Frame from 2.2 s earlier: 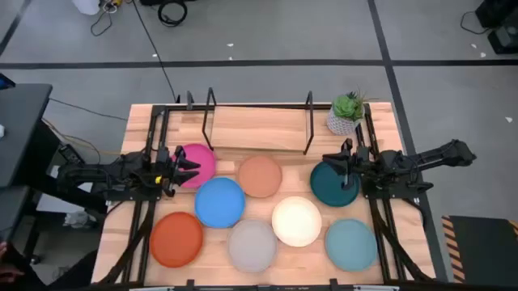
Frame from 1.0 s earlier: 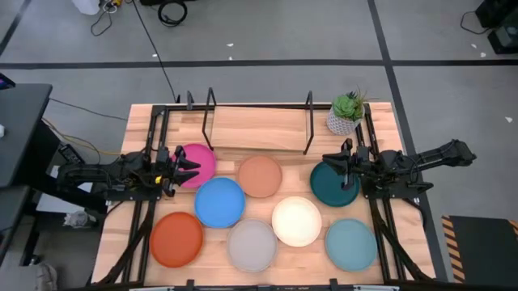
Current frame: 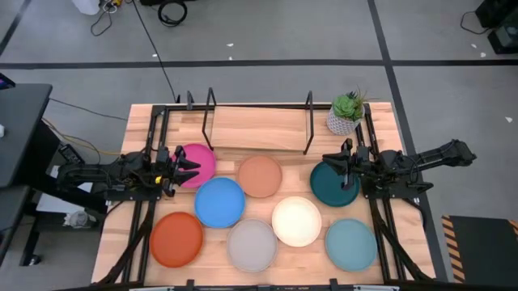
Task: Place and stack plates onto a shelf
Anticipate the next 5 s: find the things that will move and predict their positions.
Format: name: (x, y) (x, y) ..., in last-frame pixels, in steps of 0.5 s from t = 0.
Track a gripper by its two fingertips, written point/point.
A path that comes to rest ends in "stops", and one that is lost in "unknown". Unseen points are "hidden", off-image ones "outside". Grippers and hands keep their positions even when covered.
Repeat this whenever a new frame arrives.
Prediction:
dark teal plate: (334, 183) (334, 183) (334, 183) (334, 183) (334, 183) (331, 181) (310, 177) (284, 160) (279, 134) (280, 128) (280, 128)
robot's left gripper: (200, 166)/(199, 172) (197, 163)/(195, 169) (195, 157)/(194, 164) (195, 157)/(194, 164) (195, 156)/(195, 163) (195, 156)/(195, 163) (195, 156)/(195, 163) (196, 156)/(195, 163) (200, 158)/(199, 165) stops
robot's right gripper: (322, 158)/(322, 156) (324, 156)/(324, 154) (313, 172)/(313, 170) (311, 193)/(312, 188) (323, 207)/(325, 197) (327, 204)/(328, 203) (314, 204)/(314, 203) (289, 183)/(288, 183) (286, 154)/(286, 154) (287, 151)/(287, 148) (285, 181)/(281, 174)

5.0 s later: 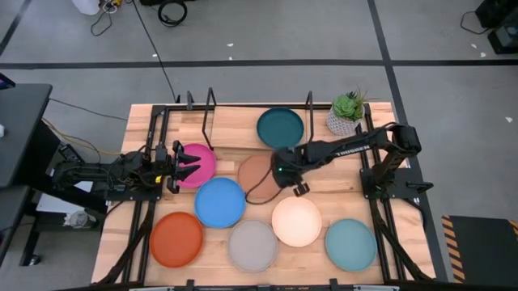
peach plate: (260, 176) (260, 176) (260, 176) (266, 172) (263, 177) (259, 180) (256, 181) (254, 177) (250, 162) (243, 136) (235, 128)
robot's left gripper: (201, 159)/(200, 166) (201, 159)/(200, 166) (201, 160)/(200, 167) (206, 169)/(205, 177) (221, 177)/(221, 185) (240, 184)/(238, 191) (245, 183)/(244, 189) (244, 186)/(243, 188) (240, 174)/(240, 176) (235, 145)/(236, 147) (236, 136)/(237, 141)
robot's right gripper: (285, 181)/(281, 174) (282, 190)/(277, 184) (281, 186)/(279, 183) (282, 190)/(282, 190) (276, 197)/(276, 197) (275, 197)/(275, 197) (272, 198)/(272, 198) (269, 197)/(269, 196) (277, 166)/(276, 159) (281, 170)/(280, 163) (277, 176)/(276, 169)

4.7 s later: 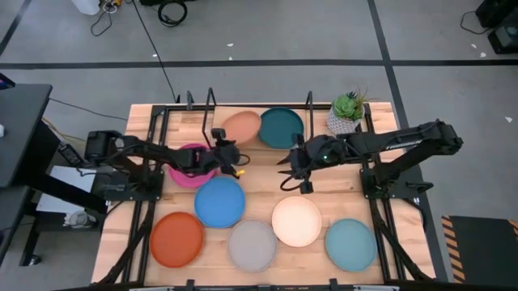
bright blue plate: (219, 203) (219, 203) (219, 203) (219, 203) (219, 203) (219, 203) (219, 203) (219, 203) (219, 203) (226, 199) (245, 173)
robot's left gripper: (235, 140)/(236, 143) (236, 135)/(238, 143) (239, 137)/(241, 145) (240, 134)/(242, 141) (243, 134)/(246, 141) (248, 131)/(251, 139) (241, 183)/(240, 192) (221, 208)/(220, 217) (216, 222)/(214, 230) (217, 225)/(217, 226) (242, 198)/(242, 198)
robot's right gripper: (278, 172)/(277, 166) (279, 177)/(278, 170) (278, 178)/(277, 172) (277, 178)/(276, 171) (277, 179)/(276, 172) (279, 181)/(277, 174) (282, 189)/(281, 183) (285, 190)/(285, 184) (284, 188)/(284, 182) (284, 188)/(284, 182) (296, 187)/(295, 180)

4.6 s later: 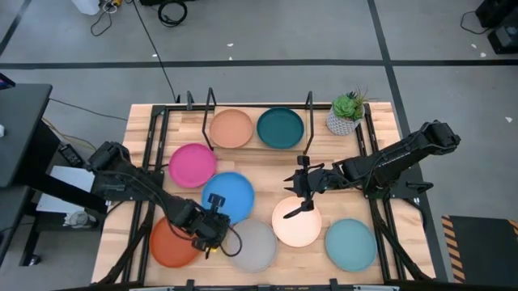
bright blue plate: (227, 198) (249, 167) (271, 136) (282, 127) stops
magenta plate: (193, 166) (193, 166) (193, 166) (193, 166) (193, 166) (193, 166) (193, 166) (192, 165) (197, 166) (235, 166) (267, 143)
robot's left gripper: (221, 222)/(221, 222) (249, 191)/(249, 191) (266, 150)/(266, 150) (272, 141)/(270, 145) (260, 155)/(258, 162) (226, 186)/(226, 192) (210, 184)/(211, 189) (202, 177)/(203, 185) (199, 185)/(200, 185) (227, 192)/(226, 193) (258, 164)/(258, 164)
robot's right gripper: (285, 188)/(285, 182) (297, 187)/(297, 180) (300, 181)/(300, 175) (300, 180)/(300, 174) (300, 181)/(300, 174) (299, 182)/(299, 176) (296, 179)/(296, 172) (295, 182)/(295, 175) stops

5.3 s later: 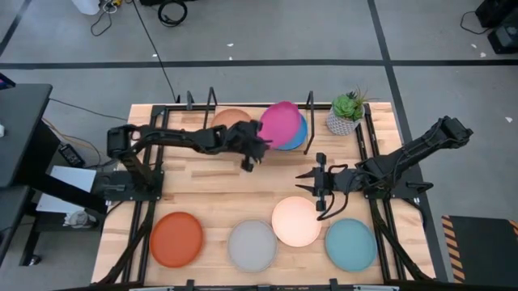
red-orange plate: (176, 239) (176, 239) (176, 239) (176, 239) (177, 239) (177, 238) (193, 229) (229, 196) (256, 158) (274, 135) (282, 126)
robot's left gripper: (270, 147)/(269, 148) (273, 143)/(272, 148) (256, 163)/(255, 170) (223, 208)/(224, 215) (208, 235)/(213, 240) (201, 248)/(206, 250) (204, 251)/(205, 251) (228, 221)/(228, 221) (238, 166)/(238, 167) (251, 143)/(251, 143) (260, 134)/(260, 134)
robot's right gripper: (296, 185)/(296, 178) (296, 186)/(296, 180) (297, 187)/(297, 180) (296, 182)/(296, 176) (289, 168)/(289, 162) (286, 165)/(285, 159) (286, 166)/(285, 159) (289, 176)/(287, 170) stops

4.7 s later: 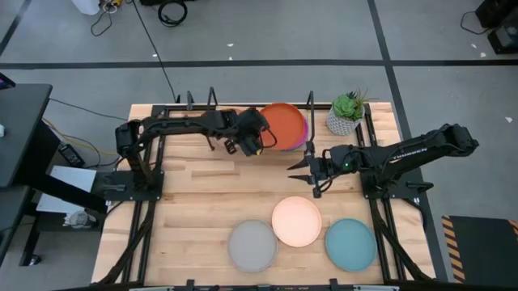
grey plate: (252, 246) (252, 246) (252, 246) (252, 246) (252, 246) (248, 233) (245, 197) (239, 161) (231, 126) stops
robot's left gripper: (257, 138)/(257, 138) (264, 133)/(262, 135) (262, 158)/(258, 163) (236, 222)/(233, 225) (229, 242)/(225, 246) (230, 247)/(230, 247) (228, 218)/(228, 218) (232, 153)/(232, 153) (230, 138)/(230, 139) (234, 146)/(234, 151) (267, 188)/(263, 193)
robot's right gripper: (288, 177)/(287, 170) (288, 176)/(288, 170) (290, 178)/(289, 171) (290, 178)/(290, 172) (289, 177)/(289, 170) (288, 174)/(287, 168) (289, 178)/(288, 172) (290, 181)/(289, 175) (291, 184)/(290, 178) (291, 185)/(290, 178) (296, 187)/(296, 181)

